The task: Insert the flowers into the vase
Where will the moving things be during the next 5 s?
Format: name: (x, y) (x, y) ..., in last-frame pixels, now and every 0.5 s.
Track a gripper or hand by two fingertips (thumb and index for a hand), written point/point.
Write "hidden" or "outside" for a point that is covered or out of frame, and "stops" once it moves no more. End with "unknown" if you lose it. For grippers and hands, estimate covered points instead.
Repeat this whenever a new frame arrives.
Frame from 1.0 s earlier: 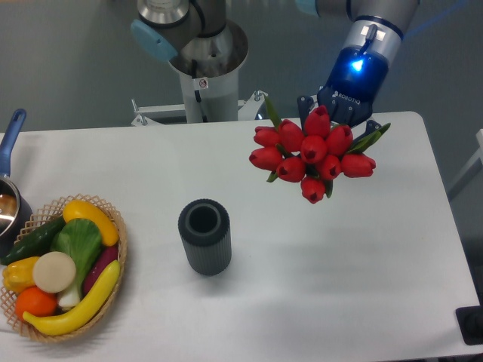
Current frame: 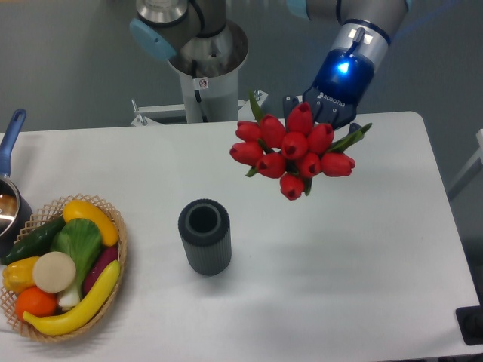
red tulip bouquet: (294, 151) (235, 141) (167, 144) (162, 146) (170, 150) (183, 161) (191, 182) (201, 192) (212, 196) (210, 201) (202, 201)
gripper: (301, 172)/(289, 166) (248, 171)/(237, 164) (174, 181)/(166, 171) (173, 185)/(165, 175) (180, 187)/(172, 177) (190, 191)/(182, 181) (194, 209)/(186, 199) (198, 218)/(189, 207) (215, 218)/(205, 207) (213, 222)/(204, 212) (210, 228)/(196, 212)

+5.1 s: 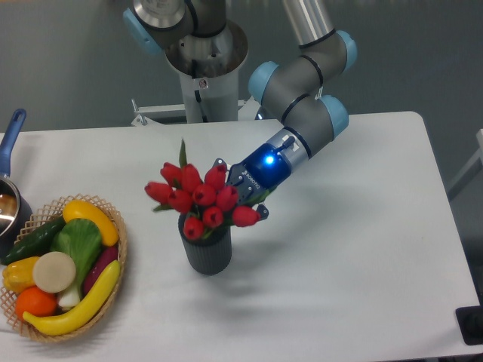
red tulip bouquet: (202, 201) (210, 195) (217, 189) (223, 180) (254, 173) (275, 175) (289, 181) (322, 243) (358, 321) (349, 298) (297, 257)
dark ribbed vase: (205, 237) (207, 236) (208, 235) (214, 232) (235, 222) (241, 220) (246, 221) (261, 241) (279, 266) (257, 262) (233, 253)
human hand: outside outside outside outside outside outside outside outside (272, 296)/(291, 271) (241, 259)/(262, 241) (222, 259)/(220, 232)
gripper: (212, 230)/(195, 210) (226, 234)/(196, 200) (231, 229)/(199, 196) (250, 221)/(216, 191) (309, 188)/(269, 168) (306, 174)/(264, 157) (299, 176)/(257, 158) (290, 182)/(247, 162) (282, 180)/(240, 161) (338, 165)/(289, 151) (371, 144)/(322, 138)

